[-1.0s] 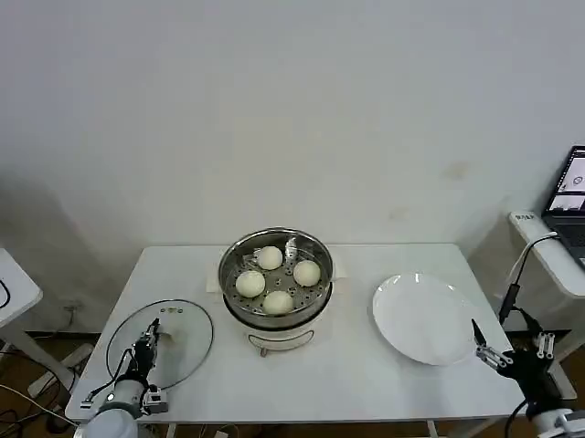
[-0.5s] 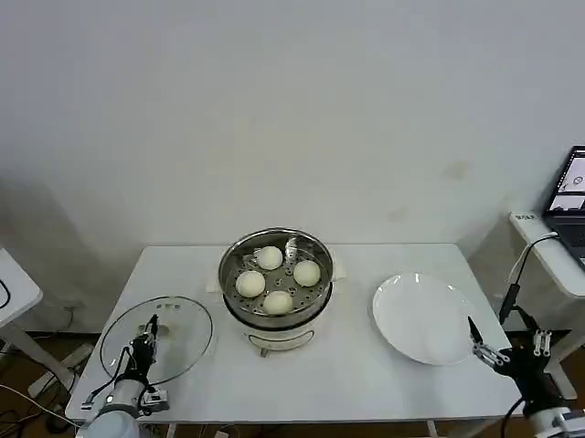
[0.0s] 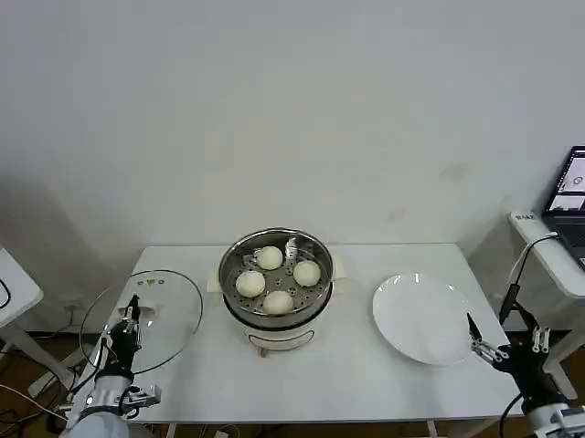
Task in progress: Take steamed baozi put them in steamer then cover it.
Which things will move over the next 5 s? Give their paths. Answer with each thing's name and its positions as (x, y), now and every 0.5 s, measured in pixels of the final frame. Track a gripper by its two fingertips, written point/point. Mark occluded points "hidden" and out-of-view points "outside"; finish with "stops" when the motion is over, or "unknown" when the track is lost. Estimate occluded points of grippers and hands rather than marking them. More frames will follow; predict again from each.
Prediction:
round glass lid: (142, 320) (144, 287) (172, 262) (225, 251) (260, 253) (273, 262) (275, 267) stops
robot's left gripper: (145, 298)/(145, 298) (143, 264)/(143, 264) (172, 235)/(172, 235) (226, 222)/(226, 222) (267, 227)/(267, 227) (279, 236)/(279, 236) (281, 242)/(281, 242) (285, 245)/(285, 245) (284, 235)/(286, 257) (274, 233)/(282, 256) (234, 254)/(263, 275)
robot's right gripper: (472, 307)/(513, 299) (465, 308)/(506, 299) (453, 312)/(493, 304) (437, 316)/(474, 306) (428, 320)/(464, 310) (423, 323)/(458, 312) (421, 324)/(456, 313) (420, 324)/(455, 313) (419, 325)/(454, 313) (418, 327)/(453, 315) (416, 330)/(451, 318)

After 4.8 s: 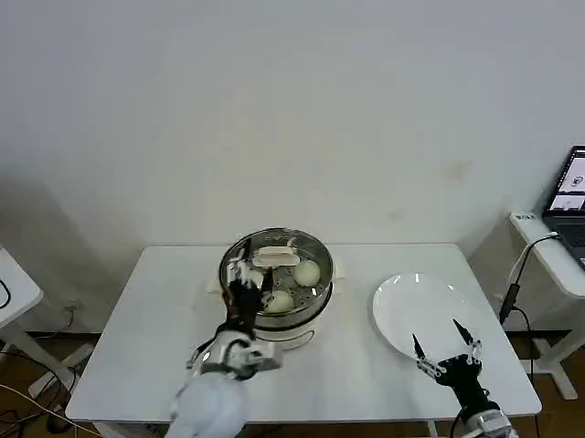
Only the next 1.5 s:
robot's left gripper: (260, 239)/(278, 263) (169, 284)/(210, 292) (129, 338)/(170, 335) (123, 355)/(165, 350)
robot's right gripper: (415, 328)/(449, 316) (413, 331)/(448, 321) (402, 341)/(436, 335) (390, 353)/(423, 345)

